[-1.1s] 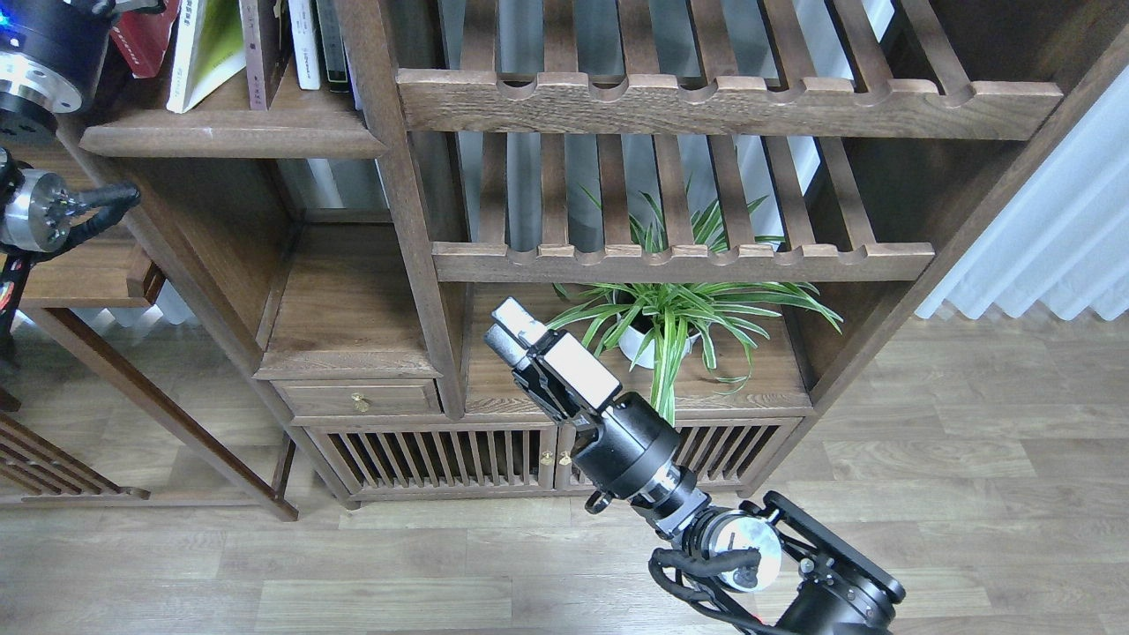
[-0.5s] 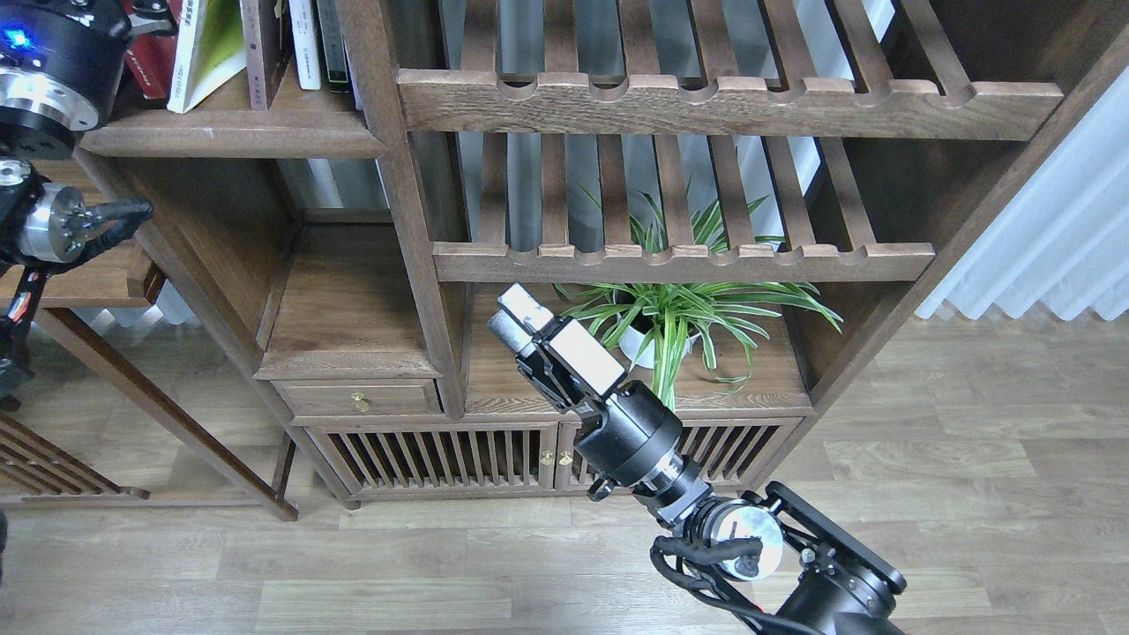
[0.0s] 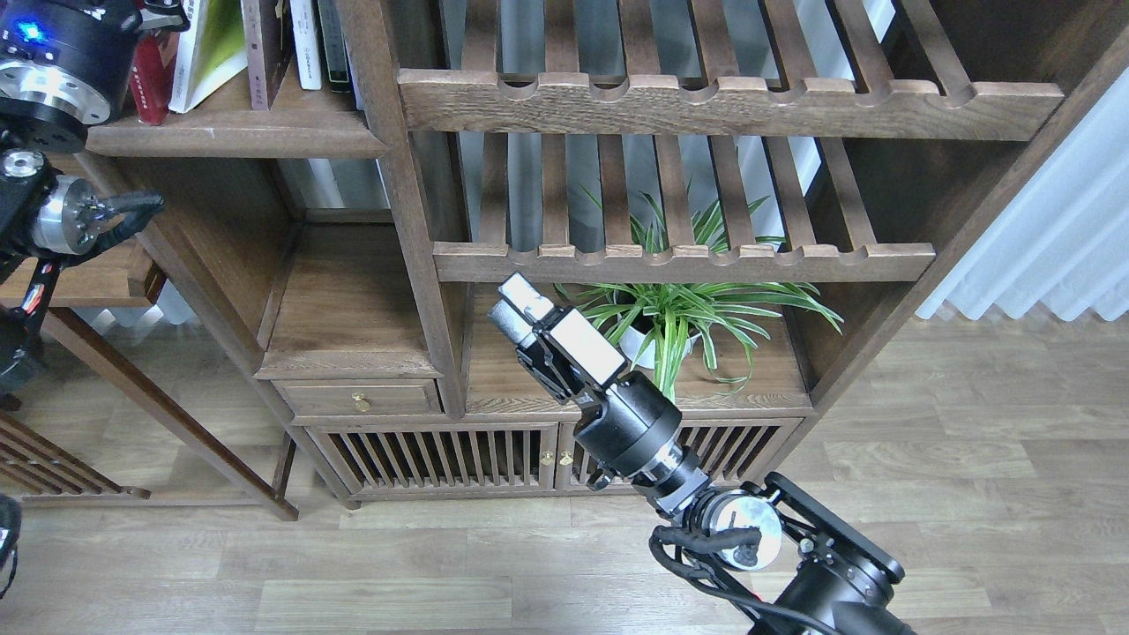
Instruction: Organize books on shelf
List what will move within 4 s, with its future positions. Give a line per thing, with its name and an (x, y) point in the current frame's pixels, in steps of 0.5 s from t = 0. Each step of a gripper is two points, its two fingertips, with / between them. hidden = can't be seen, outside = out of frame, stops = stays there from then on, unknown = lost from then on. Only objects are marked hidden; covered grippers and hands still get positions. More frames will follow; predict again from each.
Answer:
robot's left gripper: outside outside outside outside outside outside outside outside outside/(605, 41)
robot's right gripper: (530, 260)/(464, 318) (530, 248)/(465, 305) (539, 214)/(472, 269) (579, 145)/(505, 196) (596, 128)/(519, 177) (607, 127)/(529, 171) (611, 140)/(535, 183) (612, 136)/(533, 181) (615, 130)/(535, 175)

